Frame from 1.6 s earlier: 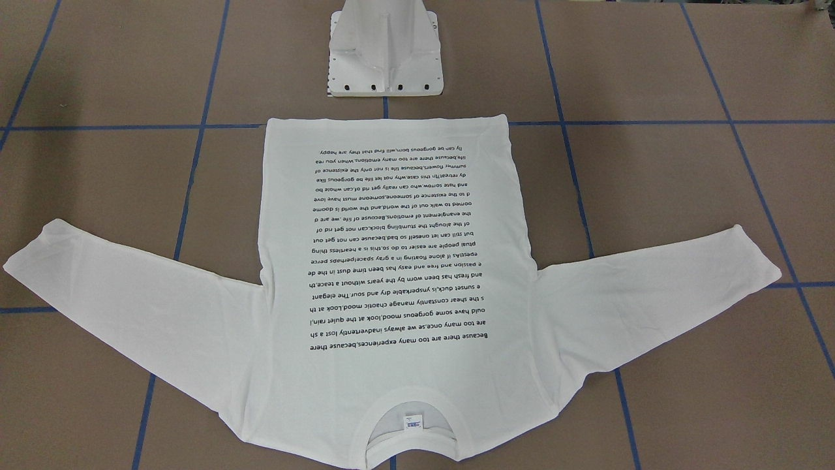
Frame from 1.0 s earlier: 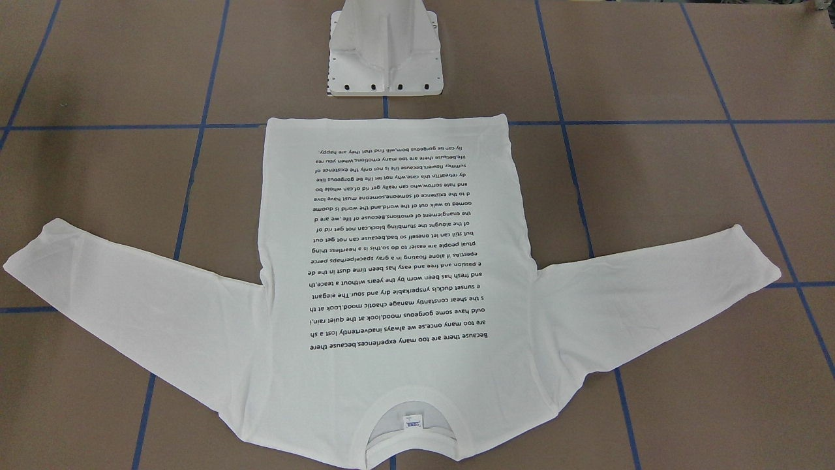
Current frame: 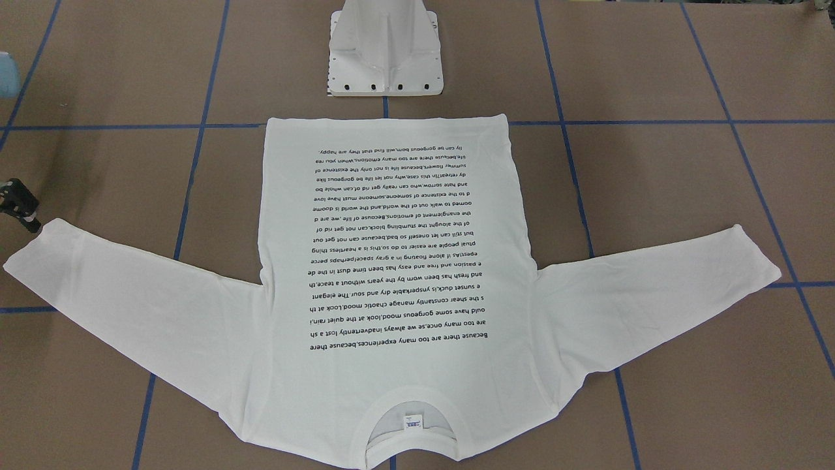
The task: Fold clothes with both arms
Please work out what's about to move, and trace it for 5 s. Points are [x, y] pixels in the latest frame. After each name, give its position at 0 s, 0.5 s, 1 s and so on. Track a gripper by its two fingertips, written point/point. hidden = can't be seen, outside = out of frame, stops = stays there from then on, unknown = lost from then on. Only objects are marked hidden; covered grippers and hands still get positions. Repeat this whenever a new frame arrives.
white long-sleeve shirt with black text: [398, 295] [398, 295] [398, 295] [398, 295] [398, 294] [407, 294] [421, 296] [432, 296] [435, 295] stops
robot's right gripper: [39, 232]/outside [52, 234]/[19, 236] [60, 232]/[32, 234] [51, 233]/[49, 233] [50, 232]/[49, 232] [80, 247]/[80, 247] [217, 253]/[216, 253] [388, 283]/[388, 283] [498, 259]/[497, 259] [514, 250]/[496, 251] [500, 252]/[444, 248]

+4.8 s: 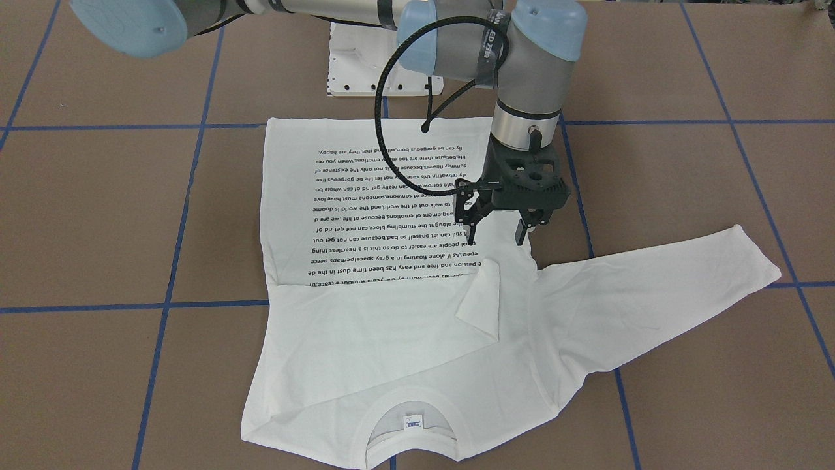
robot's left gripper: outside outside outside/[799, 164] [824, 216]/[769, 199] [790, 248]/[742, 233] [768, 244]/[722, 228] [757, 239]/[720, 225] [747, 237]/[724, 229] [732, 232]/[732, 232] [717, 250]/[717, 249] [662, 266]/[662, 266]
robot's right gripper: [515, 243]/[474, 242] [444, 271]/[382, 264] [251, 258]/[181, 264] [91, 206]/[18, 218] [27, 193]/outside stops

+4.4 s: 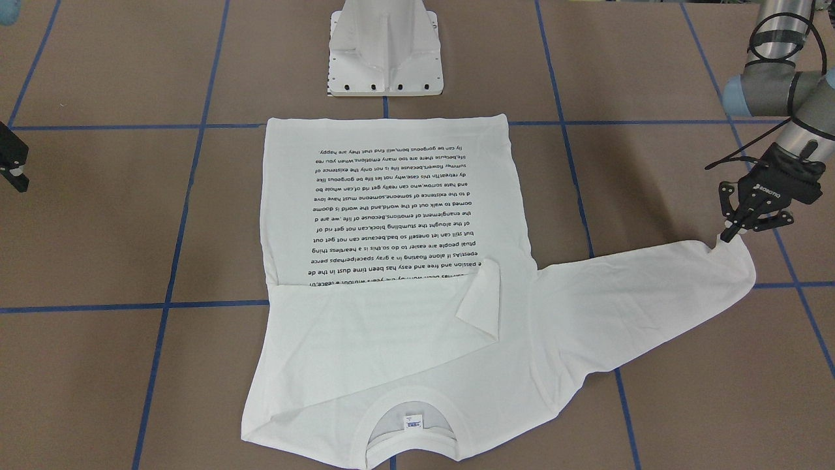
white long-sleeve shirt with black text: [437, 294] [427, 294] [418, 294] [409, 294] [404, 293] stops
robot's left gripper: [724, 240]/[723, 240] [688, 265]/[687, 264] [539, 256]/[539, 255] [406, 245]/[406, 245] [343, 233]/[343, 233] [325, 226]/[321, 224] [352, 219]/[313, 201] [456, 211]/[408, 184] [563, 218]/[514, 185] [584, 215]/[535, 181] [583, 212]/[534, 178]
robot's right gripper: [23, 188]/outside [23, 189]/outside [22, 189]/outside [22, 190]/outside [22, 190]/outside [22, 192]/outside [36, 202]/outside [142, 224]/[73, 232] [257, 241]/[196, 243] [355, 275]/[301, 267] [385, 280]/[336, 268]

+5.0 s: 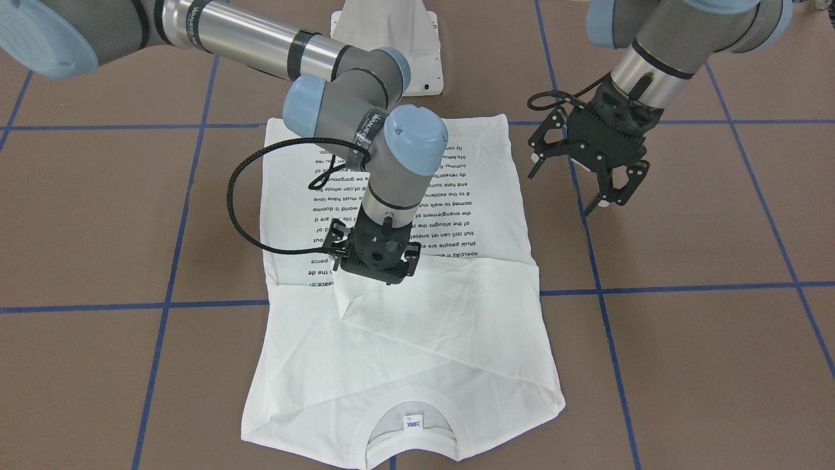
robot's right gripper: [386, 281]/[337, 268] [381, 297]/[336, 281] [374, 304]/[330, 287] [358, 301]/[314, 286] [329, 303]/[285, 292] [288, 321]/[240, 315] [344, 312]/[294, 302] [374, 298]/[339, 289] [368, 299]/[341, 292] [367, 299]/[341, 292] [360, 296]/[353, 294]

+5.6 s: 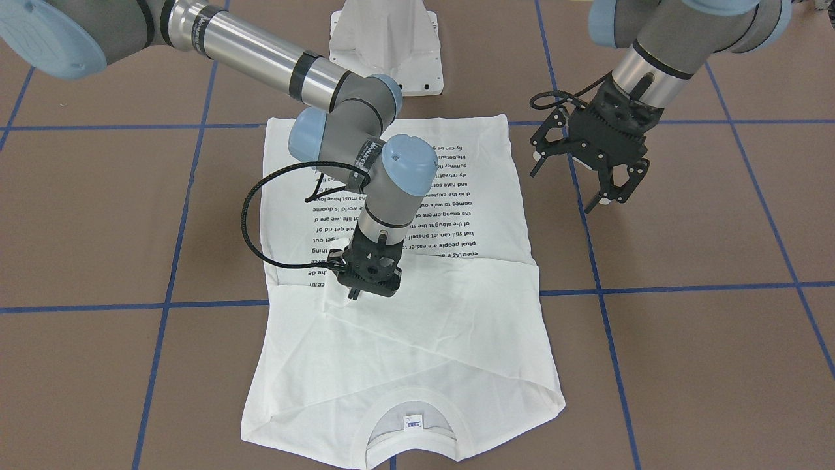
robot's left gripper: [584, 209]/[536, 176] [584, 209]/[536, 176] [584, 210]/[536, 177] [584, 211]/[536, 178] [565, 198]/[516, 172] [541, 152]/[496, 137] [514, 124]/[473, 119] [517, 129]/[478, 127] [512, 126]/[482, 124] stops
robot's right gripper: [342, 295]/[342, 295] [303, 293]/[302, 293] [283, 289]/[282, 289] [298, 285]/[273, 280] [296, 227]/[243, 223] [282, 154]/[234, 153] [271, 122]/[226, 122] stops

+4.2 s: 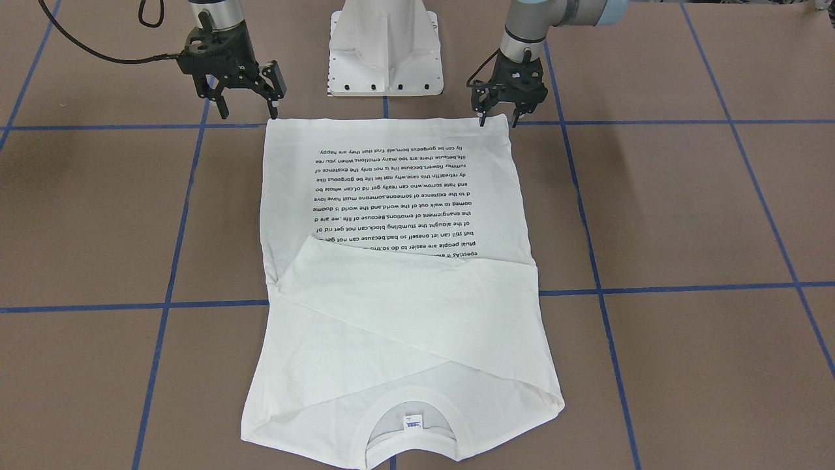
robot's left gripper: [510, 125]/[483, 124] [508, 125]/[486, 124] [505, 125]/[491, 125] [498, 122]/[497, 122] [492, 111]/[491, 111] [489, 107]/[488, 107] stops
robot's right gripper: [273, 119]/[228, 119] [274, 119]/[229, 118] [275, 119]/[230, 118] [279, 116]/[235, 116] [277, 122]/[245, 122] [275, 127]/[256, 127] [274, 129]/[257, 129] [273, 130]/[260, 130] [275, 128]/[268, 128] [272, 132]/[263, 132] [271, 132]/[257, 132]

